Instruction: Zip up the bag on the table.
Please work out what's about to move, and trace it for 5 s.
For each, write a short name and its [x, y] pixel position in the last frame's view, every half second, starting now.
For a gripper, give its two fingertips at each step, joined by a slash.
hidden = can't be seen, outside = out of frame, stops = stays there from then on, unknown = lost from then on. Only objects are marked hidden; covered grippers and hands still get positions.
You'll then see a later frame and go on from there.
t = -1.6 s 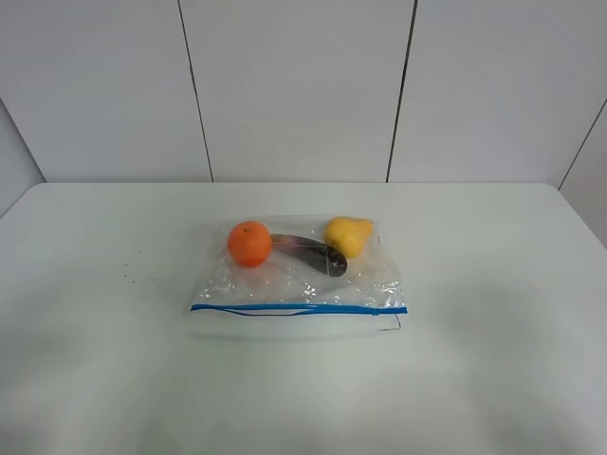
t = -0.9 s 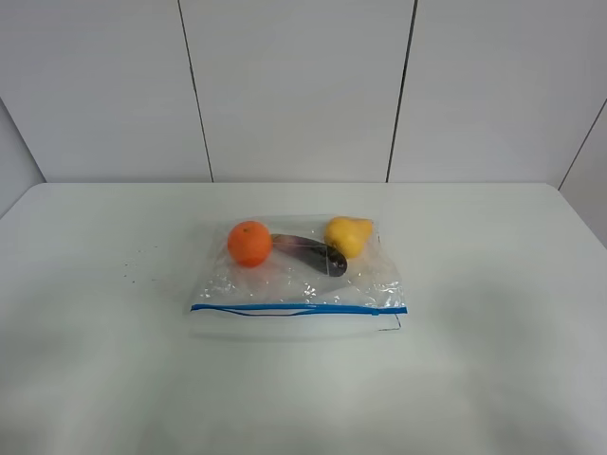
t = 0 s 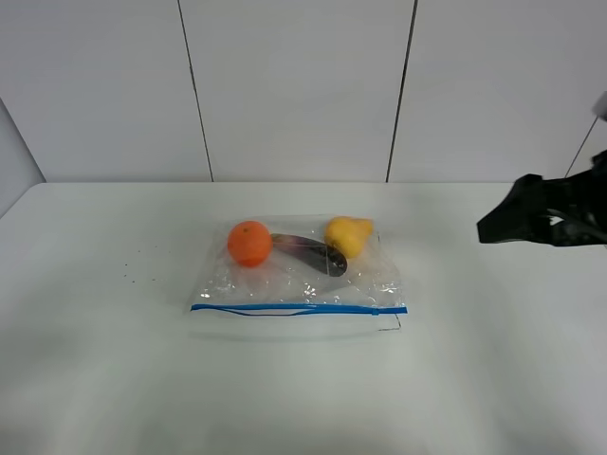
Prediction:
clear zip bag with blue zipper: [299, 268] [299, 268] [299, 268] [299, 268] [299, 268] [299, 266] [298, 263] [300, 253] [303, 241] stops
orange: [249, 244] [249, 244] [249, 244] [249, 244] [249, 243] [249, 242] [250, 240] [255, 237] [263, 231] stops
yellow pear: [347, 236] [347, 236] [347, 236] [347, 236] [347, 236] [347, 236] [348, 236] [354, 235] [363, 236] stops
right gripper: [478, 233]/[552, 235] [438, 248]/[489, 262] [408, 259]/[438, 283] [390, 268]/[408, 295] [366, 283]/[382, 301] [372, 289]/[378, 299] [374, 288]/[378, 295] [376, 271]/[379, 279] [379, 252]/[382, 260] stops

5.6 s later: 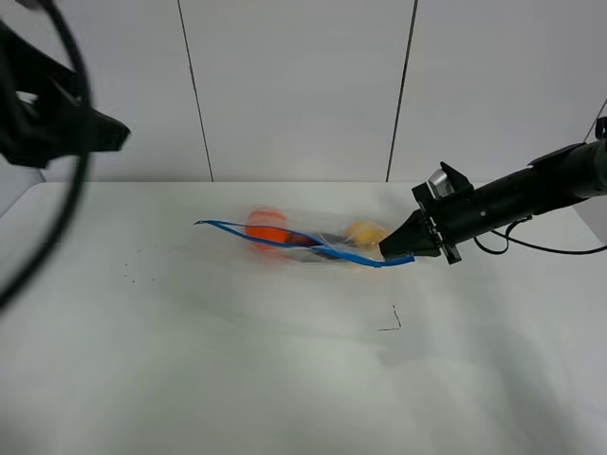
left gripper: [129, 131]/[123, 144] [235, 73]/[280, 185] [358, 196]/[353, 265] [380, 225]/[373, 279] [385, 229]/[380, 269] [381, 239]/[379, 260] [381, 244]/[380, 257] [381, 246]/[380, 256] stops

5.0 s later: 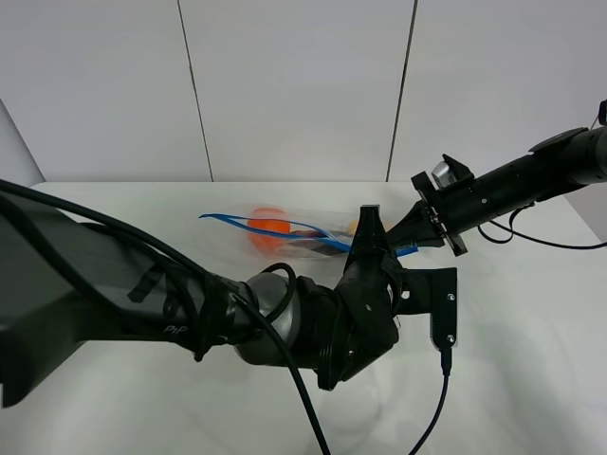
orange: [268, 229] [268, 228] [268, 228] [269, 226] [270, 225] [272, 227] [276, 226] [279, 224] stops
left gripper: [382, 249]/[381, 256] [379, 245]/[378, 252] [372, 242]/[371, 249] [360, 235]/[359, 242] [332, 221]/[331, 227] [296, 228]/[295, 234] [270, 223]/[269, 229] [246, 218]/[245, 225] [233, 214]/[232, 221] [224, 212]/[224, 219] [222, 212]/[223, 224]

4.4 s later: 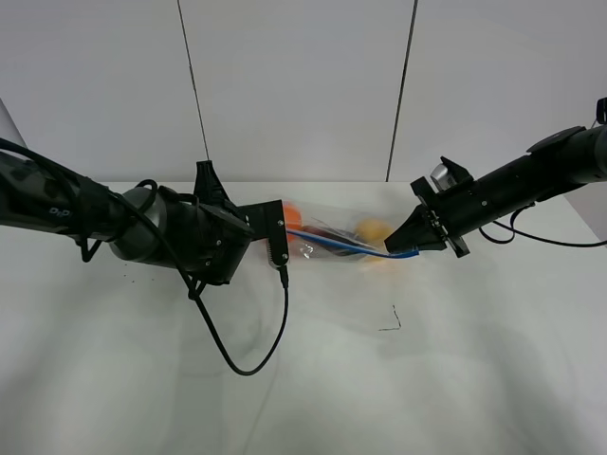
left gripper: [225, 211]/[224, 218] [223, 212]/[223, 223] [218, 204]/[223, 231] [207, 177]/[222, 247] [194, 174]/[218, 252] [194, 120]/[221, 206] [109, 70]/[140, 149] [50, 101]/[65, 159] [28, 119]/[34, 160] [23, 147]/[18, 166] outside

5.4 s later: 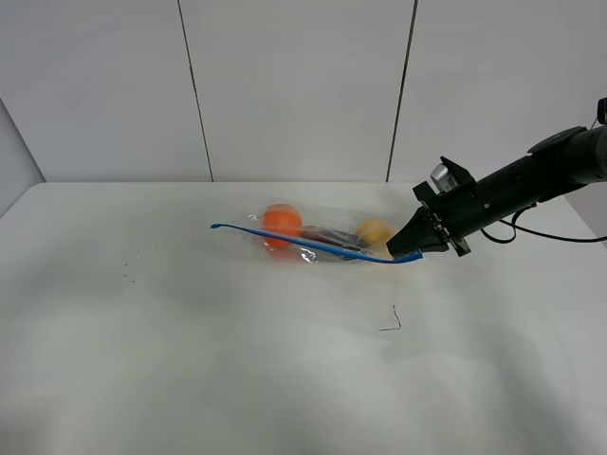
clear zip bag with blue zipper: [319, 235] [319, 235] [319, 235] [319, 235] [319, 235] [319, 235] [319, 235] [319, 237] [321, 244] [320, 250] [320, 266]
purple eggplant: [333, 241] [333, 241] [333, 241] [333, 241] [333, 241] [333, 241] [333, 241] [334, 241] [336, 245] [336, 247] [337, 254]
right gripper: [387, 246]/[392, 255] [387, 246]/[392, 255] [387, 246]/[392, 255] [387, 246]/[392, 255] [387, 246]/[392, 255] [387, 246]/[392, 255] [387, 246]/[392, 255] [383, 243]/[395, 256] [375, 236]/[403, 262] [378, 241]/[409, 266] [411, 246]/[442, 267]

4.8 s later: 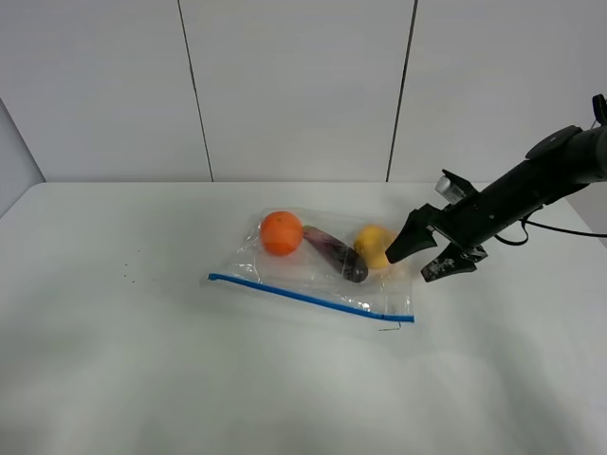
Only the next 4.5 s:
right gripper: [388, 258]/[424, 276] [460, 221]/[482, 248] [514, 192]/[525, 227] outside outside outside outside outside outside outside

